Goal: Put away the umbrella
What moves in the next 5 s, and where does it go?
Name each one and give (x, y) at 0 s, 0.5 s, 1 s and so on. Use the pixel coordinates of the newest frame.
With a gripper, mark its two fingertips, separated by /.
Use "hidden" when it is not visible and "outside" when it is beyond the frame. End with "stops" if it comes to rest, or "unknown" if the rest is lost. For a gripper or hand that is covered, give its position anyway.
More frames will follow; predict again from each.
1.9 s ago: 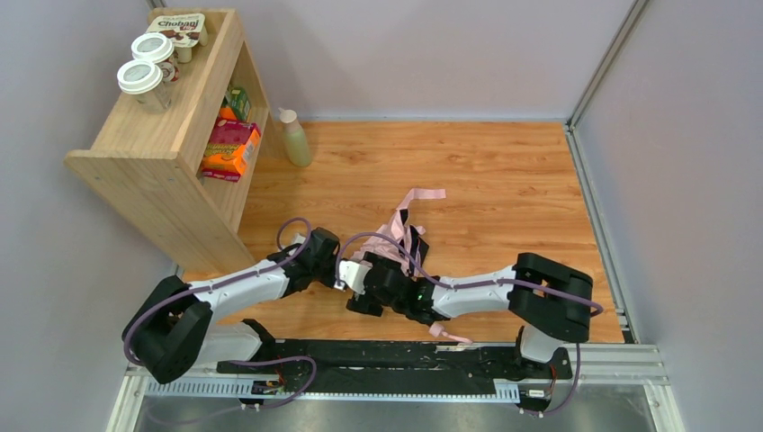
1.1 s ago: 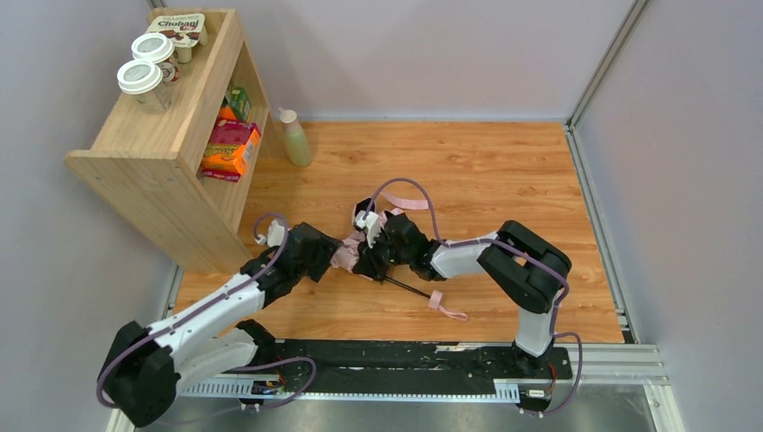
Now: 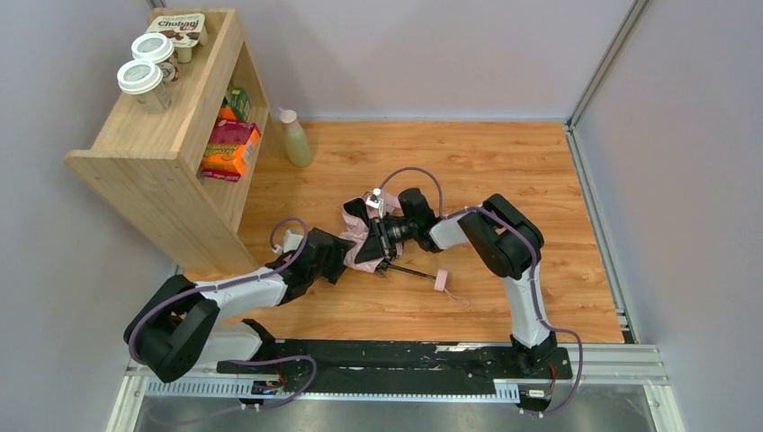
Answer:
robot's left gripper: (345, 264)/(353, 243) (351, 254)/(353, 248) (356, 261)/(361, 251) (354, 266)/(359, 255) (354, 266)/(359, 255) (339, 268)/(350, 249) (330, 246)/(339, 226) (335, 253)/(345, 232) (343, 248)/(349, 236) (346, 251)/(350, 244) (346, 253)/(351, 245)
robot's right gripper: (356, 264)/(358, 263) (356, 262)/(358, 261) (359, 271)/(375, 258) (370, 292)/(383, 261) (367, 269)/(374, 256) (357, 273)/(364, 263) (349, 264)/(354, 258) (352, 260)/(356, 257) (353, 259)/(358, 255) (357, 265)/(375, 247) (357, 282)/(370, 252)

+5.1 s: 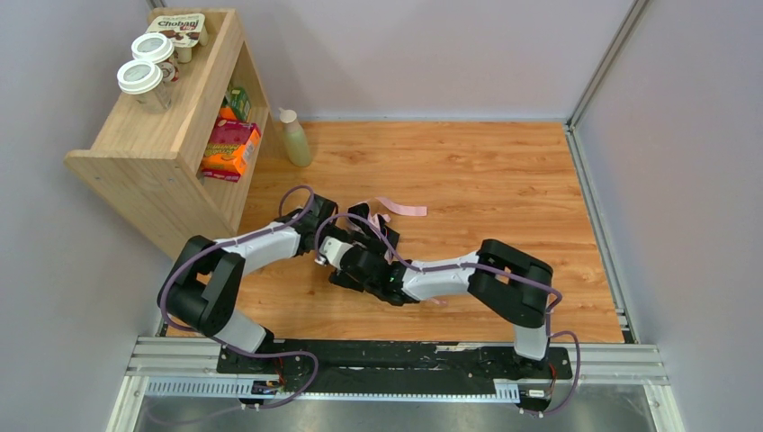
pink folding umbrella: (376, 241) (372, 241) (366, 242) (363, 244) (362, 246) (363, 246) (366, 247) (370, 249) (367, 253) (367, 253) (367, 260)
robot's left gripper: (347, 253)/(351, 245) (344, 253)/(350, 244) (323, 246)/(334, 228) (323, 248)/(334, 230) (329, 246)/(338, 226) (329, 256)/(339, 235) (338, 257)/(348, 236) (344, 254)/(348, 245) (339, 257)/(344, 247) stops
robot's right gripper: (355, 269)/(369, 242) (358, 260)/(363, 251) (353, 264)/(359, 256) (346, 261)/(351, 257) (347, 264)/(352, 260) (348, 264)/(352, 260) (348, 263)/(353, 260) (352, 262)/(366, 254) (372, 209)/(394, 217) (352, 207)/(373, 224) (371, 216)/(371, 216)

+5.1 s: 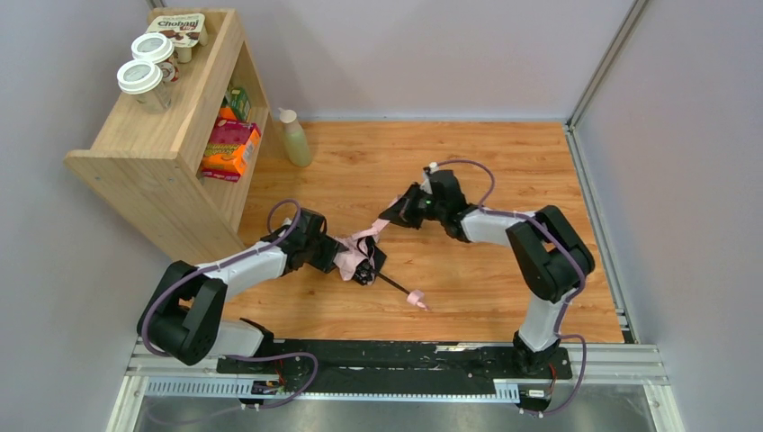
robot's right gripper: (381, 214)/(381, 214) (387, 222)/(387, 222) (393, 230)/(393, 230) (408, 238)/(414, 237) (357, 264)/(378, 237) (345, 283)/(358, 253) (346, 267)/(352, 259) (347, 268)/(351, 265) (352, 268)/(372, 251) (341, 281)/(354, 249) (355, 264)/(358, 259)

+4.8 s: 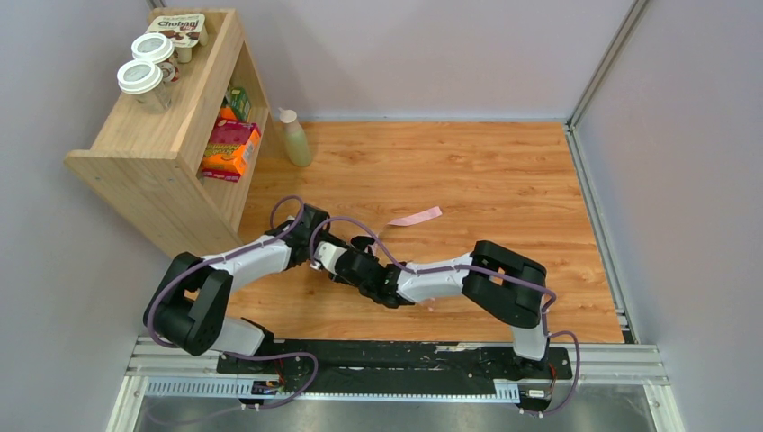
robot's right gripper: (354, 267)/(359, 256) (350, 262)/(355, 256) (353, 260)/(356, 259) (358, 264)/(379, 249) (353, 268)/(370, 246) (359, 256)/(364, 251) (357, 255)/(360, 254) (364, 259)/(384, 248) (350, 268)/(367, 247) (356, 259)/(363, 252) (356, 261)/(360, 259)

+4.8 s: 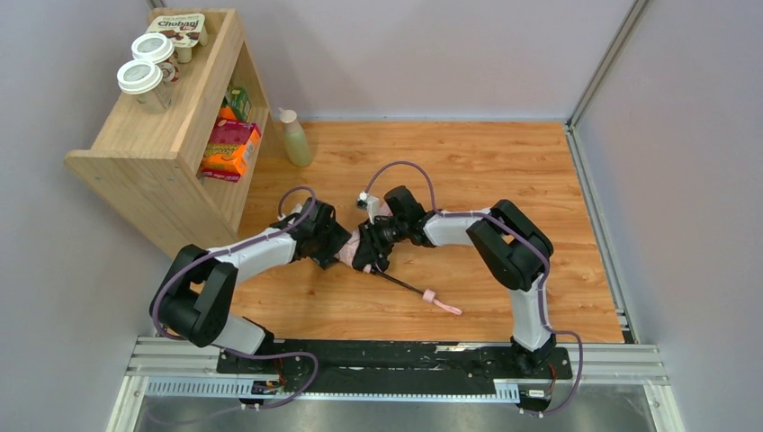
pink folding umbrella: (373, 254) (373, 259) (371, 260) (368, 258) (368, 258) (369, 264) (368, 271) stops
robot's left gripper: (337, 259)/(350, 242) (344, 254)/(349, 248) (343, 261)/(348, 253) (340, 260)/(346, 252) (338, 260)/(351, 243) (344, 256)/(350, 247) (340, 266)/(347, 256) (340, 267)/(347, 257) (332, 263)/(347, 245) (342, 253)/(348, 245) (345, 254)/(345, 254)
robot's right gripper: (355, 263)/(360, 258) (357, 263)/(368, 258) (343, 278)/(364, 251) (353, 265)/(358, 258) (356, 265)/(360, 262) (355, 264)/(361, 263) (351, 279)/(371, 257) (355, 275)/(363, 261) (353, 268)/(358, 260) (352, 266)/(357, 263) (358, 271)/(377, 256)

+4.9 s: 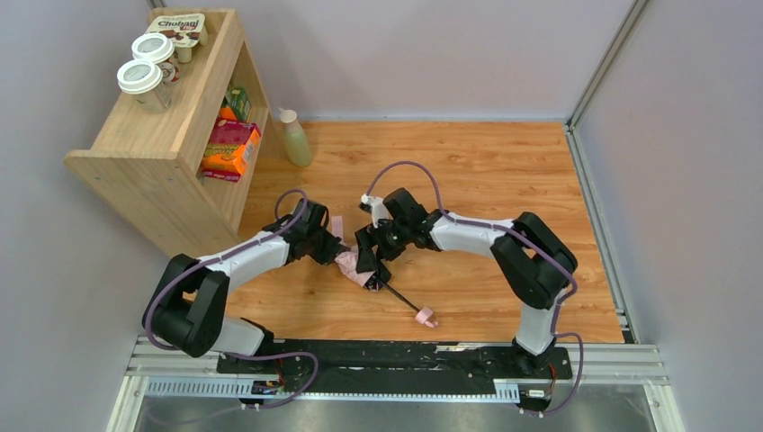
pink folding umbrella: (370, 272) (368, 272) (367, 272) (384, 256) (398, 243) (404, 239) (417, 235) (426, 231) (423, 238) (407, 249) (396, 247)
robot's left gripper: (345, 253)/(345, 253) (341, 259)/(343, 257) (337, 254)/(340, 250) (323, 215)/(338, 208) (356, 227)/(368, 232) (371, 241)/(377, 253) (365, 246)/(370, 256) (350, 268)/(355, 256) (364, 268)/(370, 249) (373, 278)/(380, 256) (377, 277)/(379, 270)
robot's right gripper: (357, 271)/(375, 258) (350, 286)/(369, 265) (350, 276)/(357, 268) (380, 260)/(388, 254) (385, 245)/(393, 238) (387, 246)/(392, 240) (399, 243)/(404, 235) (412, 240)/(416, 228) (412, 249)/(415, 234) (394, 263)/(395, 248) (386, 257)/(387, 242)

